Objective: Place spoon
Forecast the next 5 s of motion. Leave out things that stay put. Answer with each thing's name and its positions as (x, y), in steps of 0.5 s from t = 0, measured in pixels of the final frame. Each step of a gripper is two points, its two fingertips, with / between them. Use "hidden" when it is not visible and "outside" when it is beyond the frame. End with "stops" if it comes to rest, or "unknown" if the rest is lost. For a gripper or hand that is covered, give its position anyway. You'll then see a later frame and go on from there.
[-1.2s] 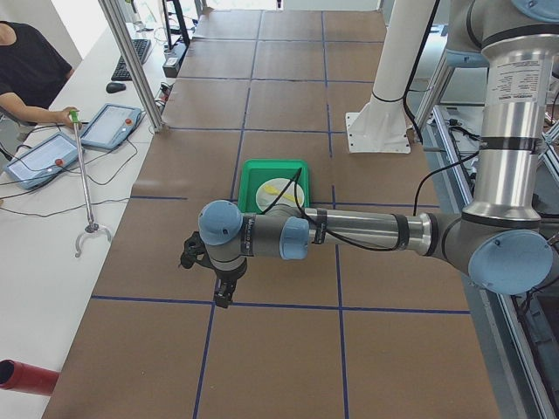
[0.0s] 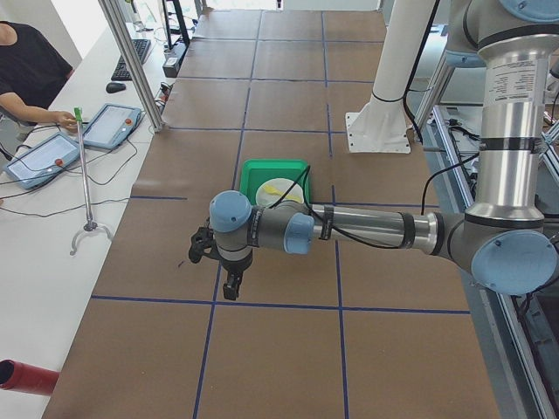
robot gripper: (230, 300)/(232, 296) (240, 264)/(243, 261) (251, 228)/(254, 226) (261, 195)/(264, 193) (265, 196)/(270, 196) (269, 197)/(274, 198) (270, 198)/(276, 200) (271, 198)/(277, 200) (273, 196)/(278, 197) (275, 193)/(278, 193) (275, 187)/(277, 185)

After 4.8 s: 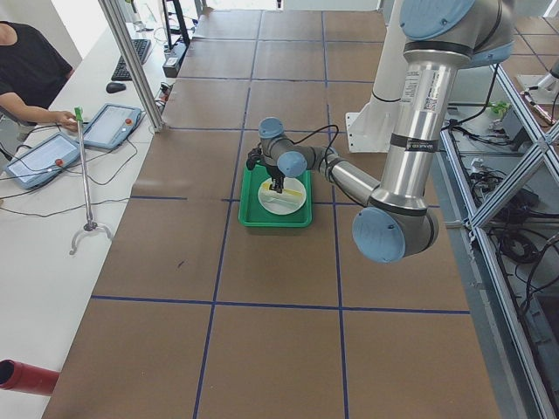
yellow plastic spoon: (282, 190) (277, 174) (275, 170) (275, 170) (275, 171) (275, 171) hidden hidden hidden (275, 171) (275, 171)
robot gripper: (276, 192)/(279, 191) (273, 176)/(274, 173) (272, 172)/(273, 169) (257, 174)/(258, 171) (242, 175)/(243, 172) (226, 178)/(228, 174) (203, 217)/(205, 213) (195, 251)/(198, 247) (200, 280)/(203, 276) (205, 304)/(209, 299) (212, 308)/(216, 304)

